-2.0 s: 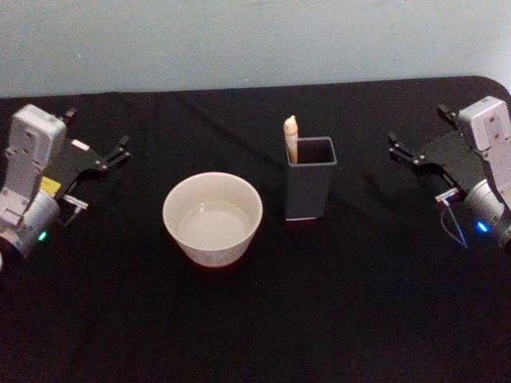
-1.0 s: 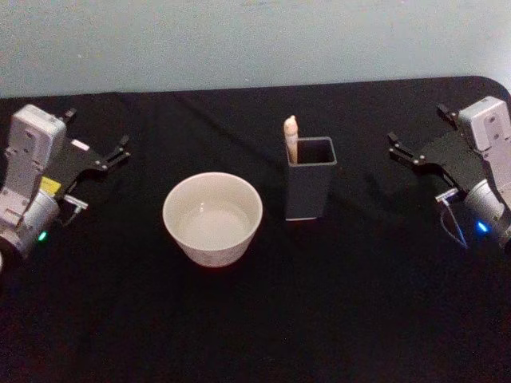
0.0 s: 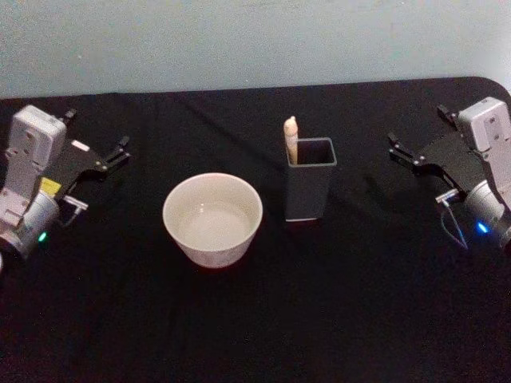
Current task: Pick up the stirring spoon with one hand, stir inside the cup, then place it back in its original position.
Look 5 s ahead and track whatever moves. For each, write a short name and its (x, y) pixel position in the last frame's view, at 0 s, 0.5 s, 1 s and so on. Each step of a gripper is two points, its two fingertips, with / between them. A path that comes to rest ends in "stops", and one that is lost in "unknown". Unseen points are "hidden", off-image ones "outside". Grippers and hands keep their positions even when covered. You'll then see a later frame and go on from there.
robot's right gripper: (393, 135)/(440, 108) (376, 133)/(422, 106) (329, 142)/(372, 114) (284, 146)/(326, 120) (272, 143)/(313, 118) (268, 144)/(309, 118) (273, 143)/(312, 115) (270, 143)/(308, 116) (272, 141)/(306, 118) (280, 135)/(297, 123) (286, 133)/(294, 127)

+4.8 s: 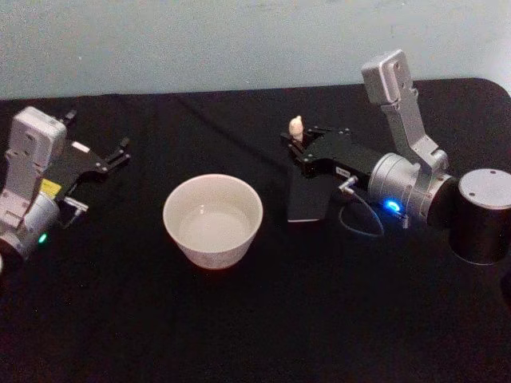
spoon with cream handle: (296, 160) (299, 147) (302, 134) (311, 105) (323, 72) (292, 94) (242, 140) (217, 171) (217, 177) (221, 179) (226, 180)
robot's right gripper: (286, 133)/(294, 127) (286, 132)/(294, 126) (290, 108)/(298, 103) (305, 63)/(314, 58) (323, 29)/(334, 24) (287, 55)/(298, 49) (226, 109)/(236, 102) (202, 143)/(210, 135) (194, 153)/(202, 146) (199, 151)/(207, 144) (219, 148)/(227, 142)

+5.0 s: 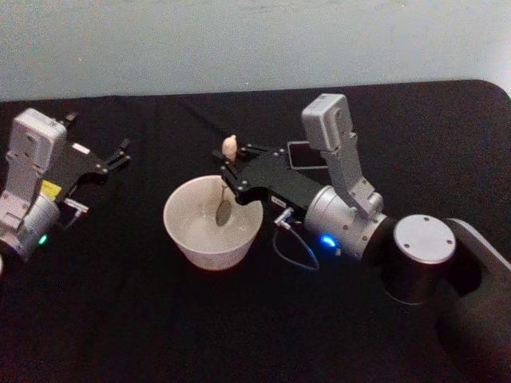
spoon with cream handle: (226, 180) (230, 195) (228, 206) (207, 205) (208, 185) (228, 182) (228, 195) (210, 199) (204, 186) (223, 178) (228, 194)
robot's right gripper: (219, 148)/(227, 142) (226, 165)/(234, 158) (218, 176)/(226, 169) (194, 173)/(202, 165) (197, 156)/(205, 149) (218, 150)/(226, 143) (219, 167)/(227, 160) (196, 172)/(204, 164) (191, 156)/(200, 149) (212, 148)/(220, 141) (225, 161)/(233, 154)

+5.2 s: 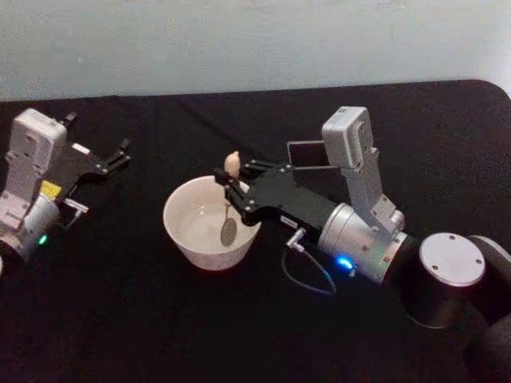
spoon with cream handle: (230, 199) (208, 200) (203, 185) (214, 172) (222, 154) (255, 108) (306, 83) (326, 99) (319, 122) (311, 145) (305, 161)
robot's right gripper: (219, 166)/(227, 158) (195, 167)/(204, 159) (189, 152)/(198, 145) (204, 142)/(212, 135) (213, 129)/(221, 123) (248, 65)/(258, 58) (313, 42)/(324, 36) (325, 61)/(336, 57) (318, 83)/(329, 78) (304, 118)/(314, 113) (301, 127)/(311, 122)

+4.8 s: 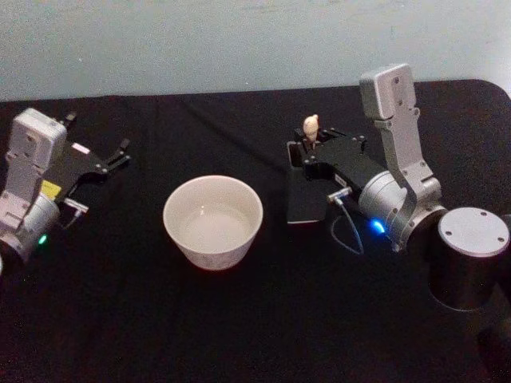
robot's right gripper: (301, 127)/(310, 123) (299, 126)/(313, 120) (287, 130)/(323, 114) (281, 133)/(330, 112) (332, 81)/(385, 64) (351, 140)/(399, 122) (349, 159)/(395, 141) stops

